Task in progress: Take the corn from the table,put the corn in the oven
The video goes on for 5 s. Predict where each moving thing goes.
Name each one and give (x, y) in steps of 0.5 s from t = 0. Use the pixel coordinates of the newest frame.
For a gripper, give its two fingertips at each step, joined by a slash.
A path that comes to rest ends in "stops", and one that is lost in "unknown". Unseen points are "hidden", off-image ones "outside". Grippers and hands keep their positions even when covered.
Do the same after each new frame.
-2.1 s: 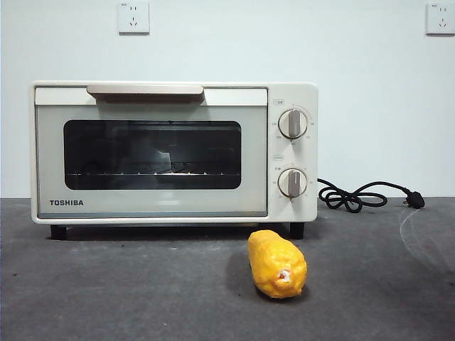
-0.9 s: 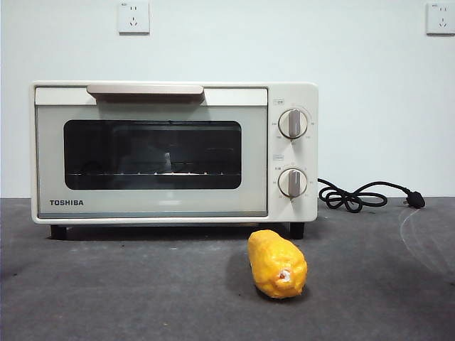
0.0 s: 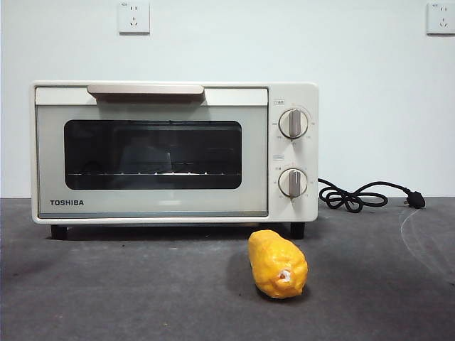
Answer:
yellow corn cob: (277, 264) (277, 264) (277, 264) (277, 264) (277, 264) (277, 264) (279, 265) (288, 233) (297, 106) (329, 42) (330, 43)
oven door with glass window: (151, 151) (151, 151) (151, 151) (151, 151) (151, 151) (151, 151) (151, 151) (151, 151) (151, 151) (151, 151) (148, 169)
left gripper: outside (15, 55)/(18, 48) outside (74, 5)/(80, 1) (64, 14)/(71, 9) (60, 18)/(67, 13) (51, 22)/(58, 18) (59, 26)/(66, 21) (122, 35)/(128, 31) (151, 85)/(160, 83) (144, 96)/(151, 93)
right gripper: outside outside outside (412, 32)/(447, 47) (240, 83)/(317, 114) (217, 217)/(304, 217) (224, 271)/(303, 262) (261, 248)/(301, 232) (267, 120)/(311, 107) (295, 57)/(340, 48) (296, 58)/(341, 49)

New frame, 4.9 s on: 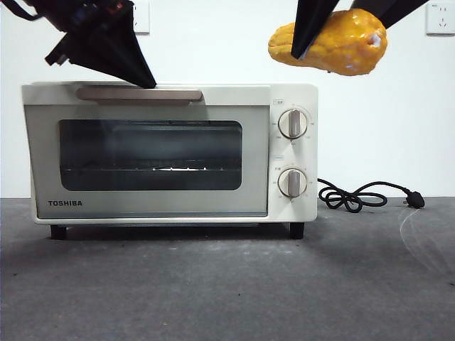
yellow corn cob: (331, 43) (328, 42) (240, 1) hidden (73, 48) (120, 110) (160, 124) (172, 146) (174, 150) (181, 160) (183, 162)
oven door with glass window: (149, 151) (145, 238) stops
left gripper: (148, 88)/(155, 85) (128, 124)/(136, 120) outside outside outside outside outside outside outside outside outside
right gripper: (296, 58)/(341, 49) (296, 58)/(341, 48) outside outside (63, 74)/(84, 48) (110, 128)/(125, 103) (154, 139)/(165, 117) (167, 157)/(176, 139) (164, 162)/(180, 136) (152, 164)/(168, 132) (108, 139)/(122, 97)

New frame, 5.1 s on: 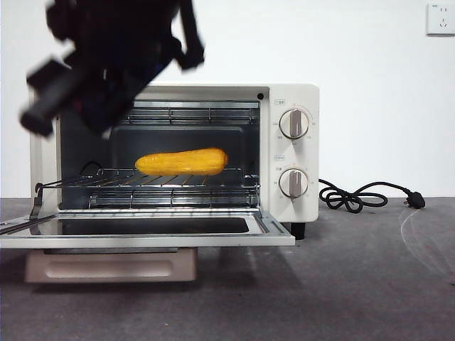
yellow corn cob: (183, 162) (183, 162) (183, 162) (183, 162) (183, 162) (183, 162) (183, 162) (185, 159) (186, 153) (187, 153) (188, 157)
oven door with glass window: (145, 234) (145, 234) (145, 234) (145, 234) (145, 234) (145, 234) (145, 233) (146, 218) (146, 181) (149, 155) (152, 151)
left gripper: outside (18, 11)/(26, 7) outside outside outside outside outside outside (6, 216)/(9, 213) (29, 179)/(35, 175) (44, 157)/(49, 152)
right gripper: (102, 136)/(116, 92) (236, 47)/(225, 39) (312, 49)/(306, 41) (352, 56)/(346, 49) (347, 51)/(341, 43) stops

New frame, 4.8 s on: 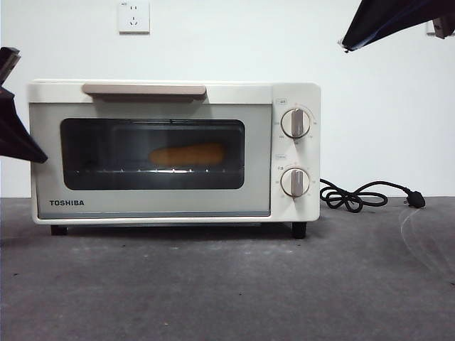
left gripper: (42, 162)/(47, 157) (46, 150)/(51, 146) (49, 132)/(54, 127) (55, 95)/(59, 92) outside outside outside (2, 20)/(6, 16) outside outside outside
right gripper: (347, 51)/(341, 43) (347, 51)/(341, 43) (345, 50)/(338, 42) (341, 48)/(334, 41) (336, 46)/(330, 38) (331, 43)/(325, 35) (332, 47)/(327, 39) (348, 62)/(342, 55) (366, 75)/(359, 68) (372, 78)/(365, 71) (372, 78)/(365, 71)

